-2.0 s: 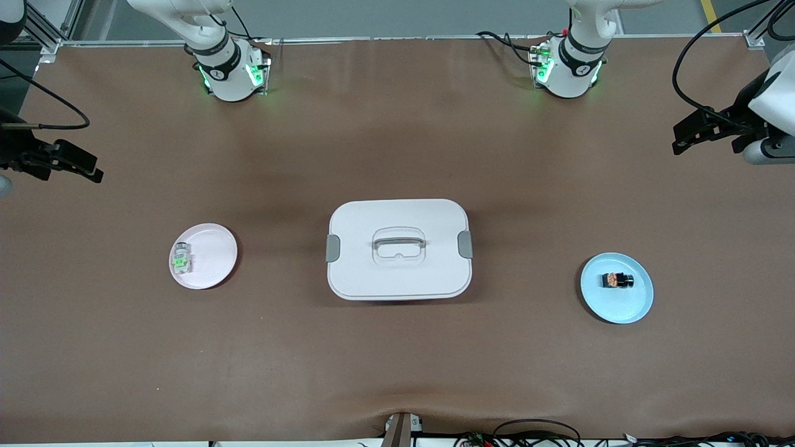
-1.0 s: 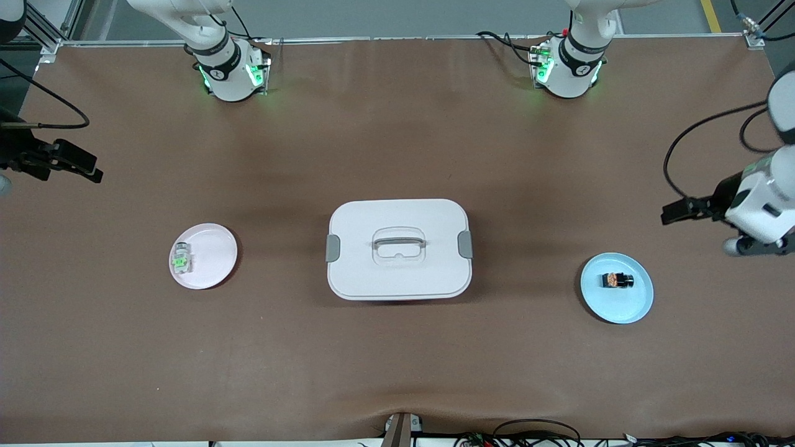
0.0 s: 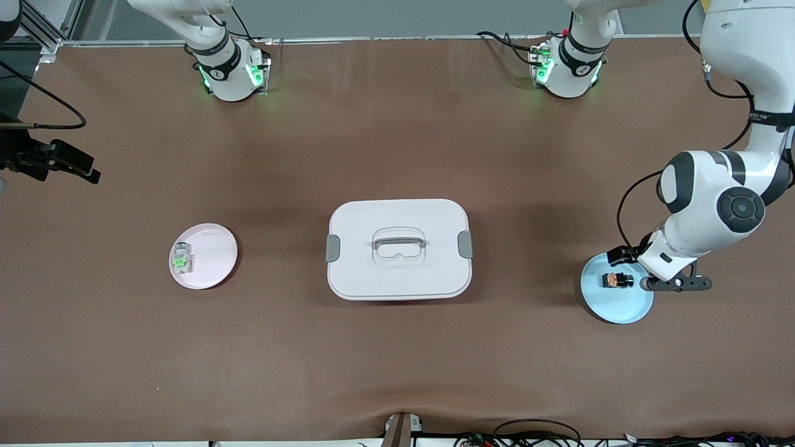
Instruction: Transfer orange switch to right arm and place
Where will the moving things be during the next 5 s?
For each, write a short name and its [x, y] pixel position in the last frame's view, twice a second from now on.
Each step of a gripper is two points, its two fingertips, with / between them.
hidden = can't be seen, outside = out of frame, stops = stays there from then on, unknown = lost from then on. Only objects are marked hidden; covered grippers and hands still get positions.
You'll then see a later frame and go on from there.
orange and black switch: [617, 281] [617, 281] [617, 281] [617, 281] [617, 281] [617, 280] [616, 274] [601, 255] [561, 227] [517, 200] [490, 187]
robot's left gripper: [614, 264]/[650, 263] [613, 271]/[648, 270] [611, 278]/[645, 277] [606, 283]/[639, 282] [604, 282]/[636, 282] [607, 283]/[631, 283] [607, 280]/[633, 280] [592, 257]/[617, 252] [552, 235]/[576, 224] [508, 206]/[528, 186] [483, 193]/[499, 167]

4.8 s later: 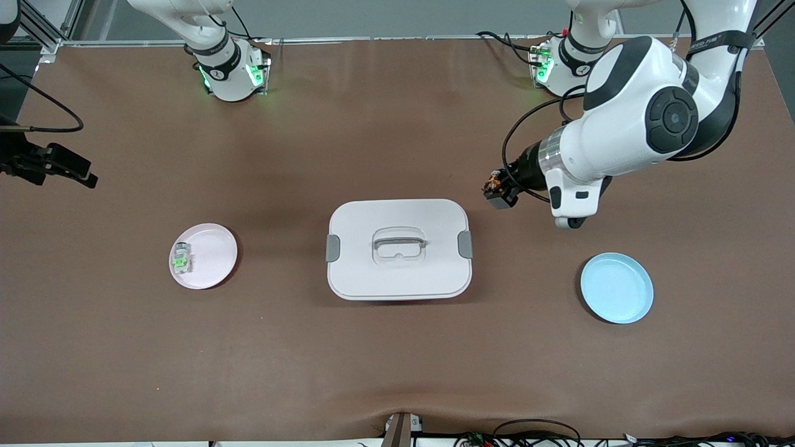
orange and black switch: [496, 185] [480, 191] [464, 198] [452, 200] [443, 199] [435, 199] [430, 199] [426, 199] stops
robot's left gripper: [488, 195]/[507, 172] [476, 202]/[489, 173] [456, 210]/[467, 179] [445, 213]/[456, 182] [430, 212]/[441, 181] [428, 211]/[440, 181] [426, 210]/[438, 180] [421, 207]/[433, 178] stops
robot's right gripper: [45, 181]/[93, 183] [51, 182]/[99, 183] [150, 181]/[188, 184] [261, 165]/[292, 172] [330, 164]/[361, 163] [367, 177]/[399, 175] [383, 185]/[416, 184] [402, 195]/[435, 195] [404, 196]/[437, 197] [401, 198]/[435, 199] [398, 200]/[433, 199]

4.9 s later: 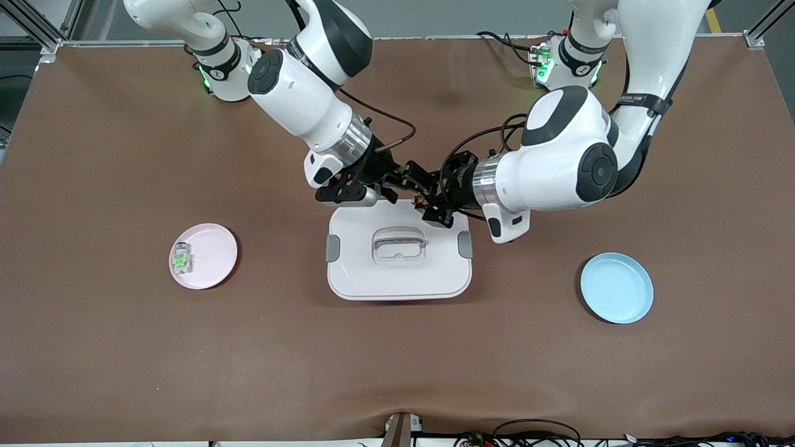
orange and black switch: [421, 197] [421, 197] [421, 197] [422, 197] [423, 197] [414, 200] [395, 204] [348, 218] [296, 233] [244, 244] [195, 253]
robot's left gripper: [419, 207]/[431, 177] [419, 207]/[431, 178] [418, 207]/[430, 178] [418, 207]/[430, 178] [427, 219]/[442, 180] [461, 236]/[477, 198] [527, 228]/[554, 196] [608, 220]/[651, 202] [656, 220]/[702, 205] [661, 210]/[709, 195] [655, 200]/[706, 189]
robot's right gripper: [398, 200]/[432, 199] [404, 200]/[433, 199] [417, 200]/[430, 200] [417, 200]/[430, 201] [417, 200]/[430, 201] [414, 202]/[427, 200] [391, 208]/[405, 202] [338, 222]/[350, 214] [291, 238]/[302, 228] [240, 255]/[249, 242] [190, 259]/[198, 245]

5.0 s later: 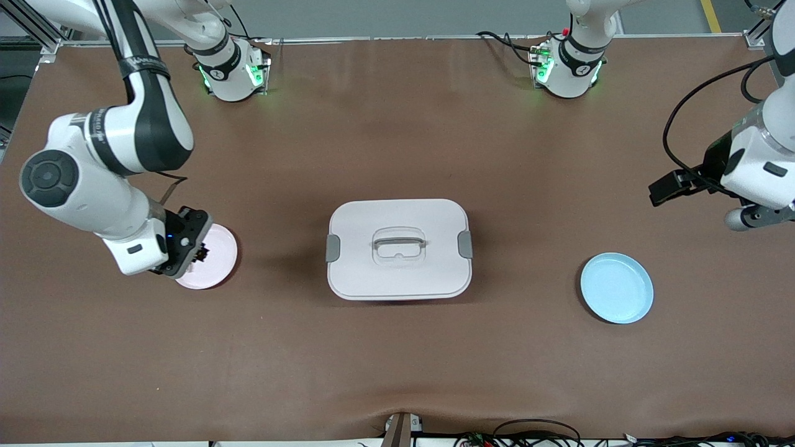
orange and black switch: [195, 253] [197, 255] [199, 256] [201, 257] [204, 257] [208, 256] stops
robot's left gripper: [656, 202]/[706, 189] [680, 187]/[733, 180] [678, 165]/[730, 161] [676, 157]/[728, 154] [676, 154]/[727, 150] [673, 153]/[725, 149] [668, 152]/[719, 149] stops
robot's right gripper: [193, 259]/[201, 245] [164, 266]/[170, 252] [177, 273]/[182, 260] [200, 263]/[204, 252] [209, 260]/[212, 249] [212, 260]/[215, 249] [211, 263]/[216, 248] [206, 271]/[215, 240] [193, 266]/[205, 232] [169, 262]/[188, 227] [142, 244]/[171, 213]

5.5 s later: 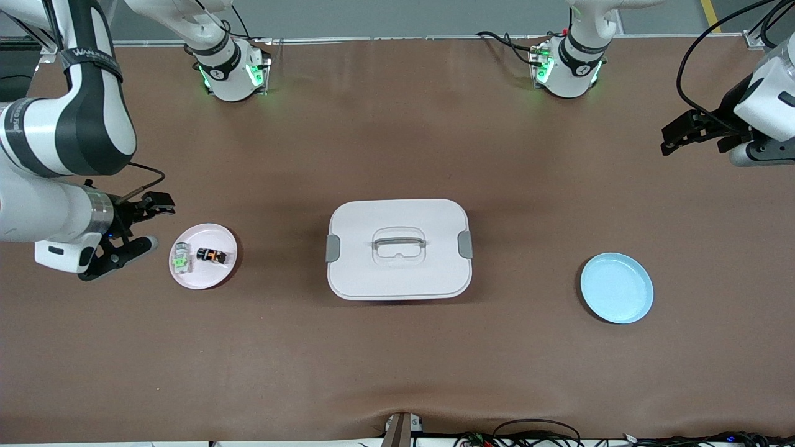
robot's right gripper: [131, 230]/[170, 209] [132, 212]/[177, 208] [113, 204]/[160, 213] [77, 193]/[127, 205] [60, 179]/[109, 193] [51, 175]/[97, 190] [63, 176]/[109, 190] [70, 174]/[116, 187] [64, 175]/[107, 188] [62, 164]/[104, 176] [62, 164]/[104, 176]

